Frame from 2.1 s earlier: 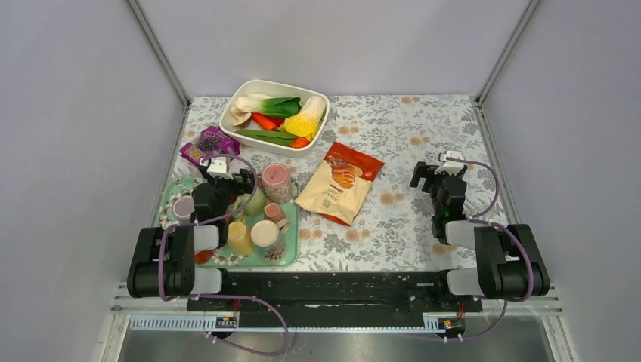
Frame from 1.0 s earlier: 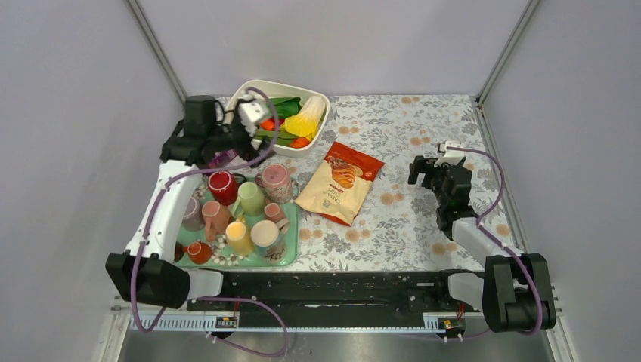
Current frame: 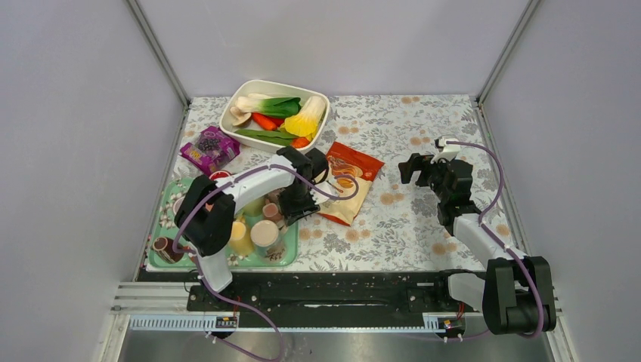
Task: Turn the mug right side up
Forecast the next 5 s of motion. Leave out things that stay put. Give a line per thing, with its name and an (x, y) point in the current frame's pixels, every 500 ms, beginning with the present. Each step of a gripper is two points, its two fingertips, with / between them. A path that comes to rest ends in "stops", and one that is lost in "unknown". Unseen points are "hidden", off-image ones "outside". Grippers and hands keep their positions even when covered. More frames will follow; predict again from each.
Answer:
cream patterned mug: (267, 238) (266, 240) (268, 238) (277, 229) (294, 214) (305, 205) (316, 199) (349, 180) (410, 144) (443, 136) (458, 147)
robot's left gripper: (285, 215)/(289, 225) (289, 229)/(291, 237) (286, 235)/(287, 240) (301, 226)/(302, 230) (311, 202)/(313, 206) (317, 190)/(319, 194) (315, 187)/(317, 193) (282, 136)/(303, 163) (266, 143)/(285, 170) (260, 171)/(275, 199) (260, 175)/(275, 203)
robot's right gripper: (400, 164)/(425, 162) (400, 164)/(424, 163) (399, 163)/(424, 162) (395, 164)/(418, 162) (348, 182)/(358, 176) (324, 211)/(329, 203) (320, 204)/(320, 203) (346, 193)/(348, 192) (414, 147)/(417, 146) (438, 137)/(440, 137) (464, 146)/(467, 146)

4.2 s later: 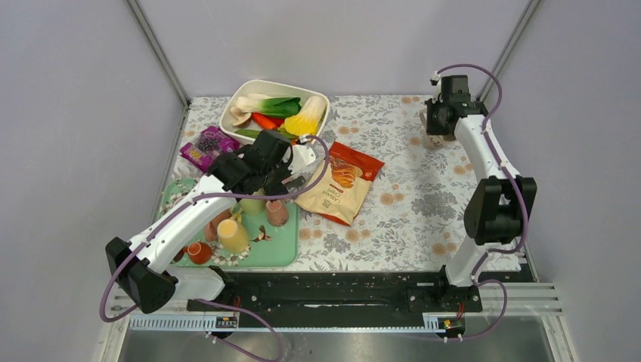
cream patterned mug: (434, 130) (449, 141) (464, 151) (478, 161) stops
small salmon mug: (276, 212) (276, 212) (276, 212) (276, 212) (276, 212) (276, 212) (276, 212) (277, 213) (280, 220) (280, 230) (276, 234)
robot's left gripper: (262, 158)/(279, 186) (260, 173)/(275, 201) (262, 176)/(276, 204) (266, 183)/(278, 211) (263, 177)/(277, 202) (260, 157)/(278, 176) (262, 164)/(279, 184) (261, 191)/(280, 204) (271, 198)/(284, 207) (276, 216)/(283, 231) (279, 203)/(286, 221)
robot's right gripper: (428, 132)/(431, 132) (448, 143)/(450, 143) (469, 152)/(471, 152) (463, 153)/(475, 156) (455, 131)/(484, 135) (414, 141)/(443, 139) (397, 154)/(425, 149) (394, 159)/(422, 153) stops

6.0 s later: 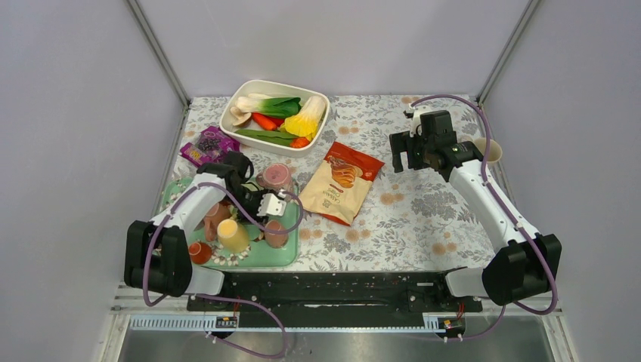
small salmon mug: (276, 234) (283, 232) (290, 222) (303, 177) (313, 169) (374, 168) (433, 173) (446, 177) stops
robot's left gripper: (267, 211)/(263, 225) (270, 223)/(269, 227) (275, 221)/(275, 224) (292, 184)/(293, 186) (304, 182)/(305, 185) (272, 168)/(289, 194) (264, 185)/(279, 211) (264, 189)/(278, 215) (250, 165)/(267, 188) (258, 157)/(275, 171) (272, 171)/(285, 183)
robot's right gripper: (394, 164)/(422, 157) (394, 164)/(422, 157) (378, 174)/(404, 167) (323, 195)/(337, 188) (310, 176)/(310, 175) (374, 150)/(375, 150) (431, 178)/(432, 178) (437, 178)/(440, 178) (426, 176)/(447, 176) (416, 161)/(443, 158) (408, 162)/(435, 157)

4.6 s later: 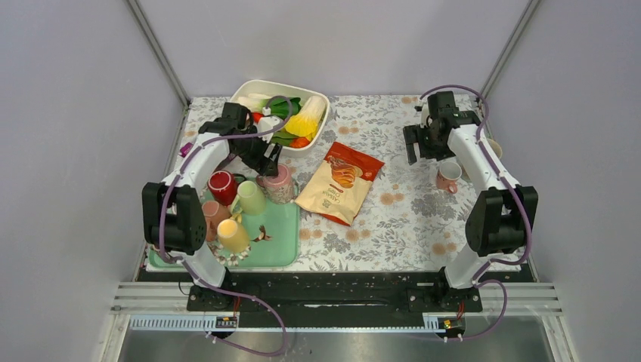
pink patterned mug: (278, 184) (279, 195) (280, 206) (280, 207) (278, 206) (266, 215) (255, 223) (254, 223) (254, 225) (255, 228) (259, 229)
robot's left gripper: (262, 163)/(277, 174) (273, 174)/(286, 186) (274, 184)/(285, 202) (280, 174)/(292, 193) (293, 182)/(301, 199) (285, 200)/(290, 214) (278, 214)/(282, 231) (273, 191)/(279, 203) (268, 202)/(273, 210) (269, 215)/(274, 228) (277, 218)/(278, 221)
robot's right gripper: (411, 163)/(438, 159) (407, 162)/(434, 157) (406, 162)/(432, 157) (403, 165)/(429, 159) (401, 170)/(427, 164) (400, 171)/(426, 164) (401, 172)/(426, 166) (400, 174)/(426, 167) (400, 173)/(425, 166) (400, 173)/(425, 166) (395, 174)/(420, 167)

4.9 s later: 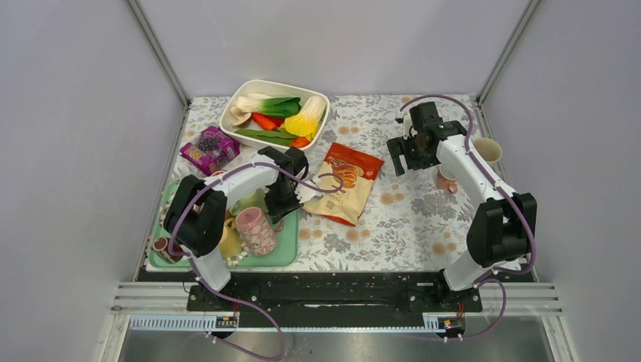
pink patterned mug: (256, 231) (277, 211) (285, 198) (294, 189) (320, 185) (362, 172) (404, 159) (432, 150) stops
light green mug: (250, 198) (250, 198) (250, 198) (250, 198) (250, 198) (250, 198) (250, 198) (250, 198) (251, 198) (257, 196) (268, 180)
robot's left gripper: (274, 219)/(275, 222) (291, 192)/(293, 195) (296, 175)/(299, 178) (295, 162)/(297, 165) (275, 141)/(297, 165) (268, 167)/(285, 193) (266, 184)/(280, 210) (235, 186)/(248, 202) (229, 199)/(236, 207) (241, 201)/(243, 203) (256, 190)/(258, 192)
robot's right gripper: (397, 174)/(422, 167) (337, 196)/(356, 184) (298, 201)/(309, 192) (294, 196)/(295, 195) (324, 187)/(325, 186) (404, 140)/(406, 139) (421, 151)/(423, 150) (411, 150)/(433, 148) (402, 133)/(429, 129) (387, 143)/(413, 136) (334, 172)/(354, 163)

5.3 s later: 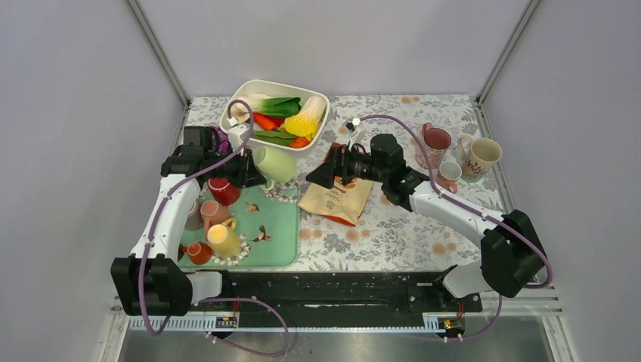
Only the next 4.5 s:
light green mug: (274, 164) (288, 155) (339, 149) (395, 170) (423, 185) stops
red mug: (224, 189) (224, 189) (224, 189) hidden hidden (224, 187) (226, 188) (237, 189) (254, 189) (267, 190)
robot's left gripper: (264, 179)/(266, 180) (284, 175)/(286, 176) (260, 169)/(279, 188) (239, 182)/(259, 203) (233, 191)/(251, 213) (234, 162)/(252, 182) (234, 172)/(244, 181) (242, 182)/(243, 183) (258, 174)/(260, 175) (277, 170)/(278, 172)
robot's right gripper: (307, 177)/(322, 170) (291, 166)/(295, 164) (336, 148)/(337, 148) (405, 188)/(407, 187) (407, 188)/(420, 184) (402, 177)/(427, 171) (398, 181)/(423, 174) (396, 182)/(421, 174) (332, 193)/(351, 182) (281, 197)/(291, 192)

